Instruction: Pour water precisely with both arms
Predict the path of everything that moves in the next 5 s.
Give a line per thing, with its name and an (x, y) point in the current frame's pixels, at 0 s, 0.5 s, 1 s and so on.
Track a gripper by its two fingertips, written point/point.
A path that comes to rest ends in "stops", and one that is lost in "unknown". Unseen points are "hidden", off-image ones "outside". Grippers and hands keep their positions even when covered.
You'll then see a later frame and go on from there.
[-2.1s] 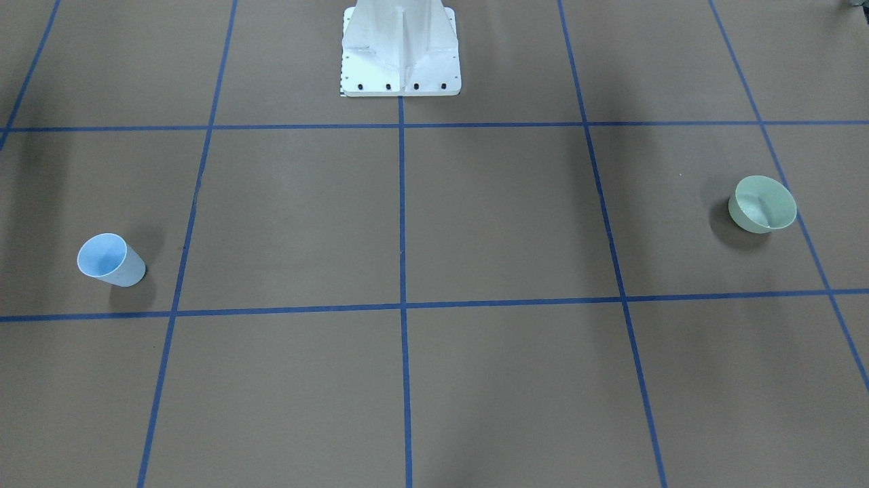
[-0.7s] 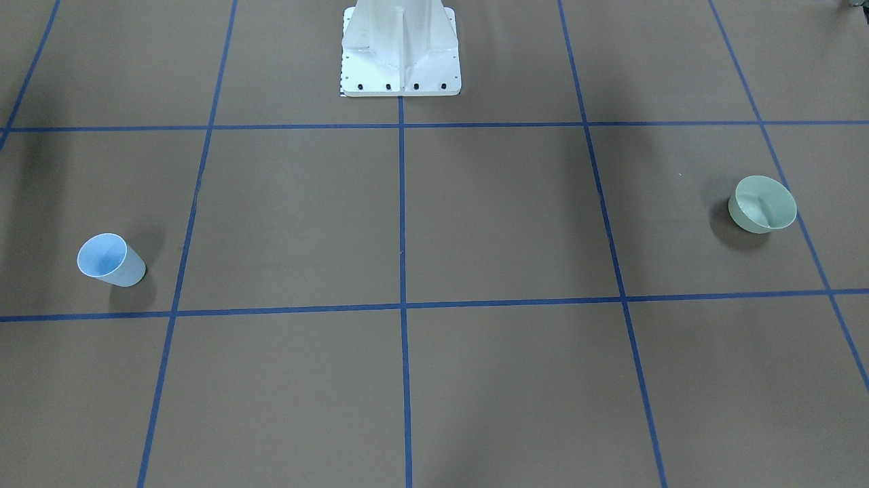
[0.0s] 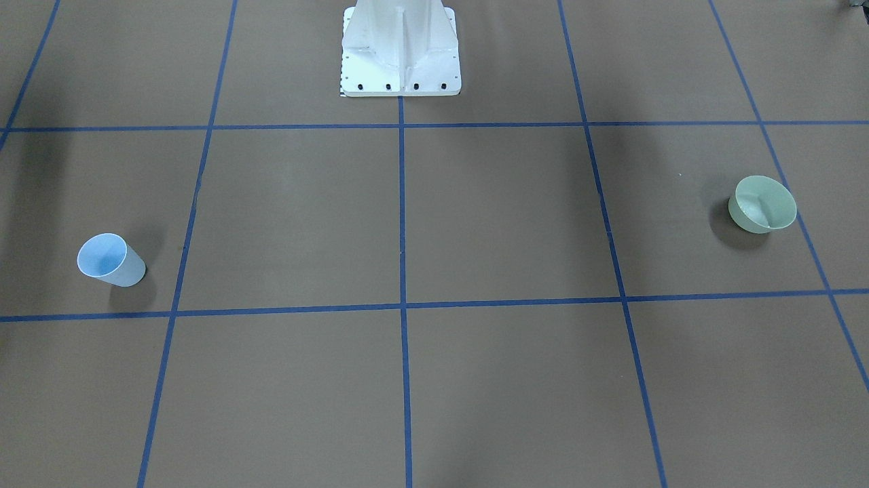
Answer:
pale green bowl: (762, 205) (762, 205) (762, 205) (759, 205) (753, 205) (740, 206) (629, 230) (527, 250) (478, 243) (430, 236) (401, 232)
robot's left gripper: outside outside/(861, 200) (842, 227)/(799, 214) (811, 222)/(772, 209) (783, 218)/(764, 211) (756, 223)/(755, 223) (698, 260)/(697, 260) (541, 265)/(540, 265) (435, 246)/(434, 246) (425, 241)/(423, 241) (443, 243)/(415, 236)

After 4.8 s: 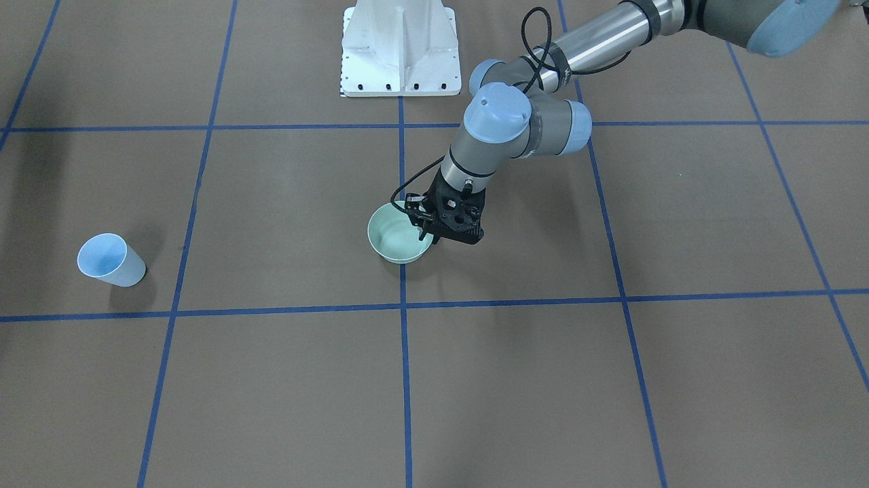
light blue cup: (111, 260) (111, 260) (111, 260) (111, 260) (111, 260) (111, 260) (111, 260) (111, 260) (107, 261) (92, 264) (77, 267)
robot's left gripper: (428, 241)/(414, 237) (506, 234)/(456, 220) (661, 225)/(605, 208) (824, 230)/(764, 207) outside outside stops
robot's right gripper: outside outside outside (95, 208)/(39, 200) (137, 220)/(84, 204) (146, 226)/(97, 204) (143, 247)/(98, 223) (139, 263)/(95, 238) (120, 272)/(77, 245) (94, 283)/(54, 255) (70, 289)/(35, 265)

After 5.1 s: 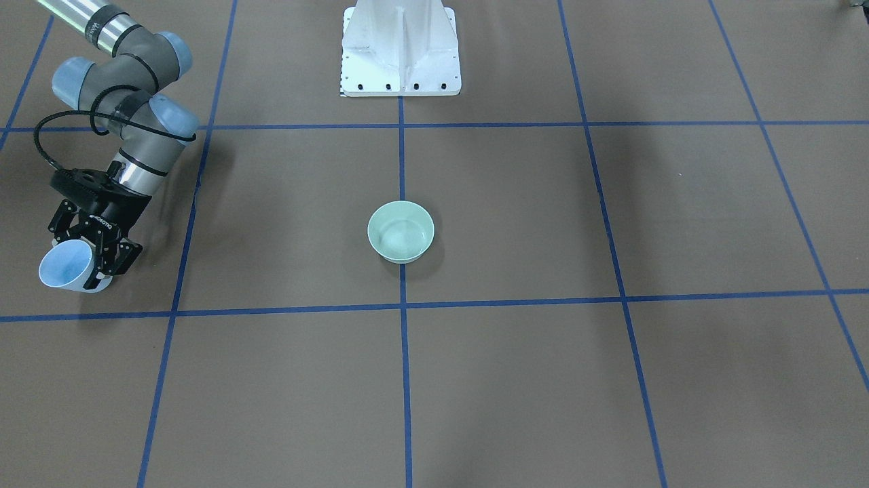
light blue cup: (75, 267) (90, 282) (143, 275) (225, 261) (269, 244) (312, 227) (355, 211) (358, 207) (359, 204) (365, 200) (371, 194)
robot's right gripper: (67, 291)/(31, 266) (99, 307)/(56, 289) (171, 303)/(122, 297) (242, 269)/(197, 287) (308, 232)/(275, 259) (351, 218)/(325, 247) (365, 207)/(341, 234) (366, 202)/(340, 229) (366, 197)/(340, 222) (375, 194)/(349, 219) (381, 190)/(354, 214)

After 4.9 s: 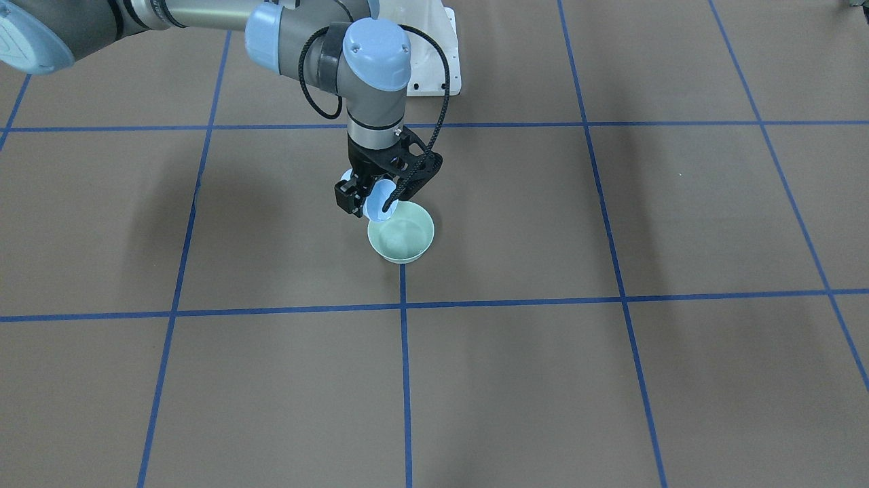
light blue cup: (371, 195) (370, 189) (376, 183) (382, 177) (387, 174) (390, 176) (394, 178) (341, 203) (244, 238) (119, 278) hidden
robot's left gripper: outside outside outside outside outside outside outside outside outside (764, 237)/(715, 218) (627, 243)/(575, 233)
robot's right gripper: (380, 190)/(353, 215) (379, 184)/(351, 207) (391, 182)/(363, 204) (393, 174)/(364, 195) (396, 171)/(366, 190) (399, 168)/(370, 187) (397, 185)/(363, 206) (336, 211)/(291, 234) (238, 267)/(181, 289) (123, 299)/(60, 315) (13, 299)/outside

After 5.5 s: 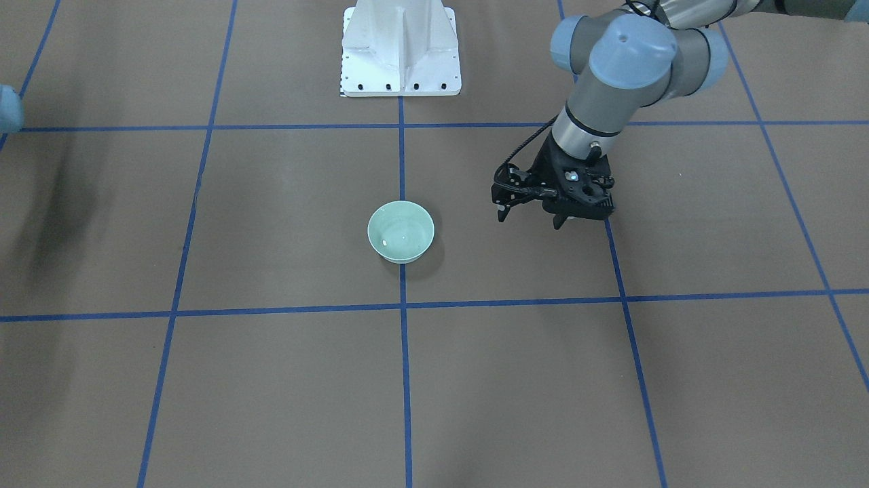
light blue cup: hidden hidden (6, 295) (20, 282) (29, 275) (33, 276) stops
robot's left gripper: (550, 228)/(499, 221) (506, 212)/(455, 206) (501, 209)/(450, 204) (500, 208)/(448, 202) (499, 208)/(448, 202) (499, 207)/(447, 202) (489, 203)/(439, 202) (468, 199)/(421, 202) (453, 201)/(409, 205) (448, 209)/(409, 214) (446, 230)/(414, 234)
robot's right gripper: outside outside (4, 302)/outside (31, 289)/outside (41, 280)/outside (36, 279)/outside outside outside outside outside outside

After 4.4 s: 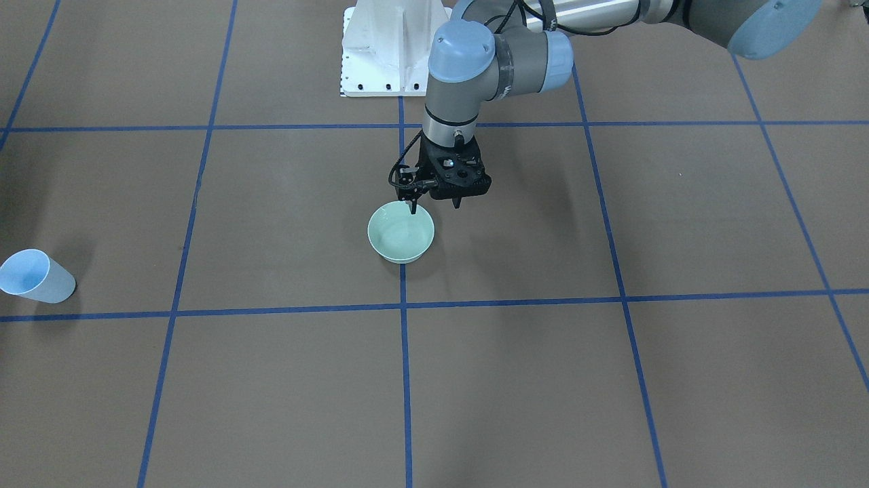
pale green bowl: (401, 232) (401, 232) (400, 232) (399, 233) (431, 232) (462, 230) (494, 229) (580, 220) (646, 216) (668, 226) (682, 232)
robot's left gripper: (449, 207)/(408, 211) (447, 226)/(414, 231) (440, 235)/(417, 238) (431, 239)/(417, 240) (415, 236)/(414, 236) (428, 239)/(427, 239) (517, 237)/(516, 237) (616, 229)/(615, 228) (680, 225)/(679, 225) (702, 241)/(701, 240) (708, 246)/(700, 243)

